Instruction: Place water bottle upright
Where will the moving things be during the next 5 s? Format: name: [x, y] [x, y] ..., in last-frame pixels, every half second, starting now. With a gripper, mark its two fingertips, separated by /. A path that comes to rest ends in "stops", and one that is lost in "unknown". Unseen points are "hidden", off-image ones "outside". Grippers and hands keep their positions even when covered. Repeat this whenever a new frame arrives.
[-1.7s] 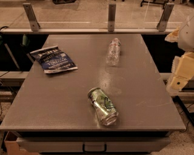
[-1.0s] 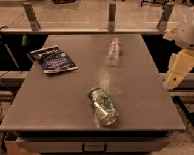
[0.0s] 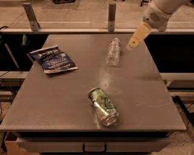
clear plastic water bottle: [114, 52] [114, 52] [114, 52] [114, 52] [114, 52] [115, 52] [117, 50] [119, 44] [124, 36] [127, 31] [127, 31]
robot gripper with yellow fingers: [129, 48]/[150, 24] [114, 43]/[140, 28] [104, 42]/[134, 34] [100, 43]/[130, 41] [100, 48]/[126, 47] [108, 48]/[124, 47] [110, 45]/[124, 43] [111, 38]/[124, 35] [114, 29]/[124, 23] [115, 24]/[123, 16] [115, 23]/[120, 14]

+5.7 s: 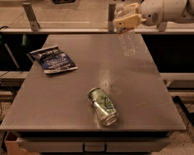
clear plastic water bottle: [126, 31] [124, 34] [122, 37] [121, 41] [120, 44] [119, 46] [119, 46] [119, 45] [118, 45] [119, 45] [117, 45]
robot gripper with yellow fingers: [115, 23]/[118, 12] [115, 27]/[117, 15] [115, 31]/[115, 18] [115, 35]/[115, 23] [115, 39]/[115, 26] [114, 43]/[113, 28] [115, 47]/[112, 30] [122, 56]/[116, 22] [127, 59]/[120, 20] [134, 58]/[128, 21] [154, 54]/[154, 19]

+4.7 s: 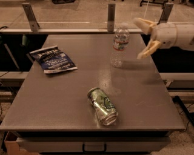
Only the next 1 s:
robot gripper with yellow fingers: [139, 58]/[134, 21] [163, 51]/[164, 17] [192, 44]/[193, 11]

